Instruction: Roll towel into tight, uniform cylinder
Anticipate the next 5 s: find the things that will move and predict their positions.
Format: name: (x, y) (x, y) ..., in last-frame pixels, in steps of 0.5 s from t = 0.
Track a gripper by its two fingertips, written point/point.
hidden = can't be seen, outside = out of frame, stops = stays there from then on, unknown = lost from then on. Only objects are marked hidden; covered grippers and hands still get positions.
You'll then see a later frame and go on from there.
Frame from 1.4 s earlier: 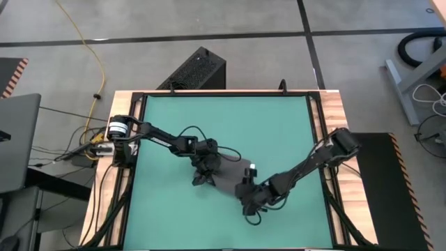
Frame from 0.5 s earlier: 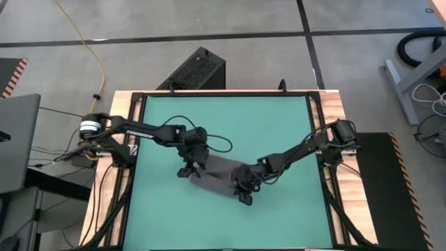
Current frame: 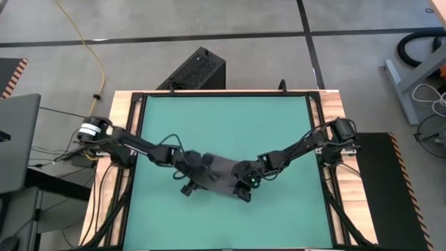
robot's left gripper: (215, 181)/(209, 189) (217, 177)/(213, 185) (214, 175)/(212, 178) (207, 176)/(207, 178) (205, 179)/(205, 180) (207, 175)/(204, 180) (195, 171)/(192, 177) (208, 176)/(204, 183) (213, 173)/(209, 180) (208, 176)/(207, 178) (205, 175)/(204, 177)
robot's right gripper: (236, 193)/(237, 190) (236, 194)/(237, 191) (235, 195)/(238, 188) (241, 183)/(243, 174) (228, 189)/(229, 180) (231, 192)/(232, 187) (234, 194)/(236, 190) (234, 193)/(236, 190) (233, 193)/(235, 190) (238, 187)/(239, 184) (234, 183)/(234, 178)

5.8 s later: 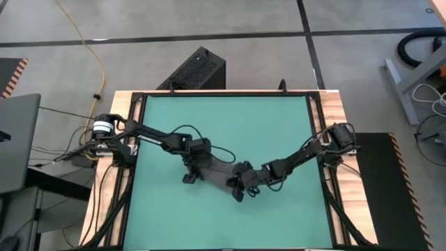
gray towel: (220, 174) (218, 172) (218, 172) (218, 172) (218, 171) (217, 170) (217, 170) (215, 168) stops
robot's left gripper: (204, 173)/(202, 179) (201, 162)/(197, 170) (199, 151)/(197, 161) (212, 170)/(209, 178) (212, 166)/(209, 174) (210, 166)/(207, 175) (209, 166)/(206, 174) (206, 168)/(203, 176) (207, 160)/(203, 168) stops
robot's right gripper: (229, 183)/(230, 181) (232, 182)/(233, 180) (232, 181)/(233, 180) (230, 181)/(231, 179) (228, 182)/(229, 181) (228, 175)/(230, 171) (223, 185)/(223, 181) (224, 172)/(225, 168) (224, 170)/(226, 167) (223, 168)/(225, 166) (226, 172)/(228, 169)

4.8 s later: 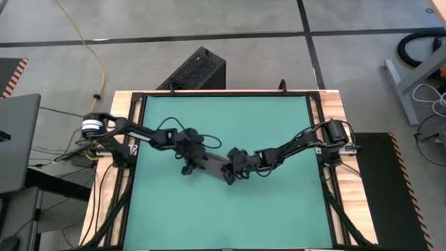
robot's left gripper: (206, 160)/(204, 168) (201, 163)/(198, 170) (204, 156)/(200, 164) (211, 154)/(208, 164) (214, 158)/(211, 167) (221, 157)/(218, 166) (222, 163)/(218, 172) (220, 160)/(217, 168) (218, 156)/(216, 165) (213, 157)/(210, 165) (203, 166)/(203, 167)
robot's right gripper: (224, 169)/(227, 167) (226, 172)/(228, 169) (226, 171)/(228, 168) (225, 171)/(227, 169) (225, 171)/(227, 169) (225, 171)/(227, 169) (225, 171)/(227, 169) (224, 171)/(226, 168) (224, 171)/(225, 168) (223, 169)/(224, 167) (235, 160)/(237, 156)

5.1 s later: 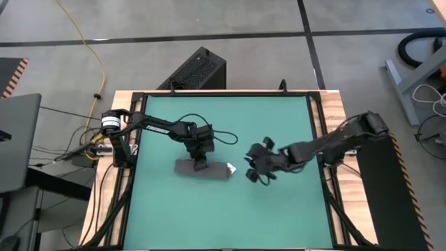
gray towel: (203, 169) (188, 172) (175, 178) (167, 172) (167, 173) (171, 178) (172, 177) (174, 179) (182, 186) (187, 193) (187, 193)
robot's left gripper: (201, 168)/(201, 169) (188, 168)/(188, 168) (175, 174)/(176, 174) (169, 167)/(170, 167) (168, 168)/(168, 168) (174, 171)/(176, 172) (172, 170)/(175, 172) (162, 175)/(164, 177) (169, 199)/(171, 202) (169, 196)/(170, 200) (197, 183)/(196, 188)
robot's right gripper: (242, 158)/(244, 154) (248, 177)/(249, 173) (207, 178)/(208, 175) (186, 168)/(186, 167) (180, 168)/(180, 168) (183, 163)/(183, 163) (189, 160)/(189, 160) (190, 160)/(190, 160) (189, 163)/(189, 163) (190, 174)/(190, 174) (190, 168)/(190, 168)

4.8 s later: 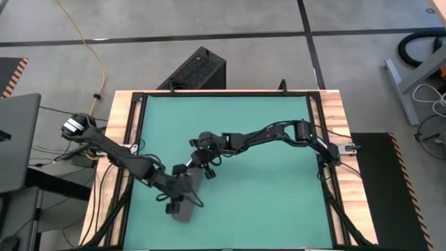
robot's left gripper: (190, 192)/(190, 197) (197, 175)/(197, 178) (188, 173)/(188, 173) (195, 166)/(195, 167) (189, 141)/(189, 141) (174, 143)/(174, 143) (172, 148)/(172, 148) (176, 146)/(176, 146) stops
robot's right gripper: (187, 169)/(187, 169) (208, 164)/(208, 163) (233, 169)/(233, 168) (235, 160)/(235, 159) (245, 139)/(245, 138) (267, 128)/(267, 127) (274, 129)/(274, 129) (275, 133)/(275, 133) stops

